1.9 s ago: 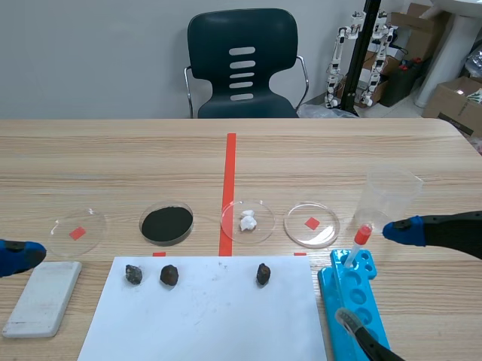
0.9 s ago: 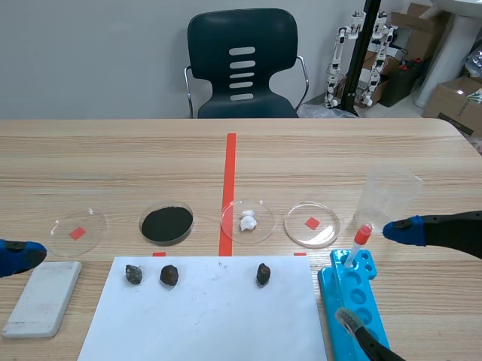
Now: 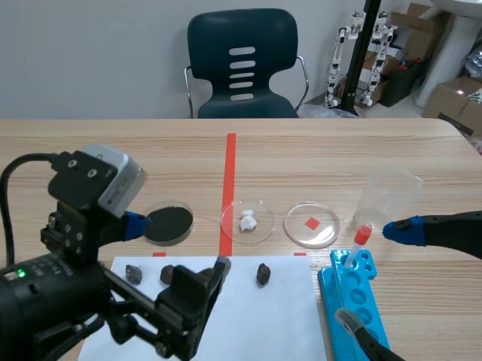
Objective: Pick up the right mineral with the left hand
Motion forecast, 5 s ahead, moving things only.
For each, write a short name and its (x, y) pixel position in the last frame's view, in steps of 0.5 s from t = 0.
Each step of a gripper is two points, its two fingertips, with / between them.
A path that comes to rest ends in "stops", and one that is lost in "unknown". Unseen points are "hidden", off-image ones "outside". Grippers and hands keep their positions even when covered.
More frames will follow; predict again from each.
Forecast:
robot's left gripper: (149, 230)/(216, 264) (181, 234)/(248, 247) (216, 251)/(278, 269) (229, 247)/(289, 269) (231, 247)/(291, 269) (228, 257)/(287, 277) (230, 263)/(289, 281) (230, 262)/(288, 280) (244, 266)/(274, 275) (252, 269)/(266, 273) (254, 271)/(263, 273)

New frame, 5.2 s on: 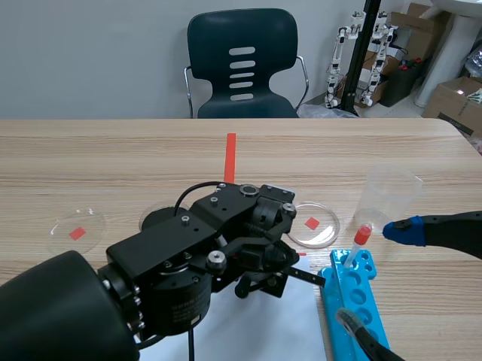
dark mineral rock: hidden hidden hidden (54, 232) (1, 241) (1, 235) (1, 225) stops
robot's left gripper: (255, 270)/(264, 273) (214, 231)/(223, 232) (119, 204)/(129, 206) (42, 238)/(53, 241) outside outside outside/(1, 235) stops

